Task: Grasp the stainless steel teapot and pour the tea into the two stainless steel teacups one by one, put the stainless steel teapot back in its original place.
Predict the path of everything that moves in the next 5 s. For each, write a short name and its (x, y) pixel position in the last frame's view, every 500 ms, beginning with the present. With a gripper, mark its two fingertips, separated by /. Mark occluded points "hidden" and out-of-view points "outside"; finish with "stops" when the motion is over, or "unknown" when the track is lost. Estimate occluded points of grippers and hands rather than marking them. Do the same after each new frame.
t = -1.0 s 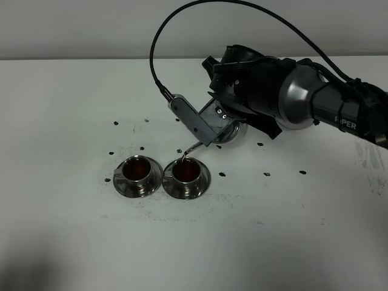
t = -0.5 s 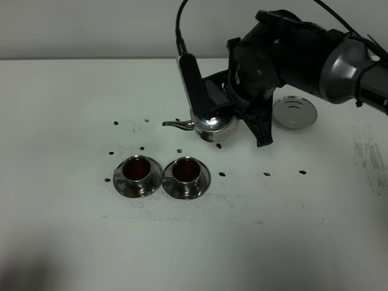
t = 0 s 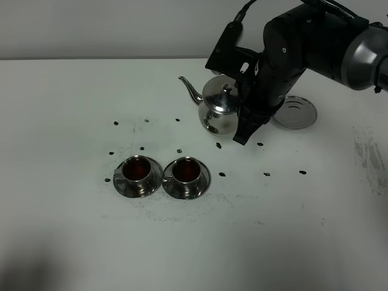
stainless steel teapot: (219, 106) (224, 122) (221, 132) (228, 128) (259, 100) (293, 88) (297, 93) (300, 90) (299, 94) (298, 99) (298, 99)
black robot gripper: (246, 126)/(250, 118) (249, 144)/(254, 137) (246, 153)/(251, 147) (252, 150)/(258, 143) (280, 124)/(286, 117) (310, 113)/(317, 107) (312, 117)/(319, 111) (315, 114)/(322, 110) (314, 117)/(320, 113) (312, 121)/(319, 116) (311, 121)/(320, 115)

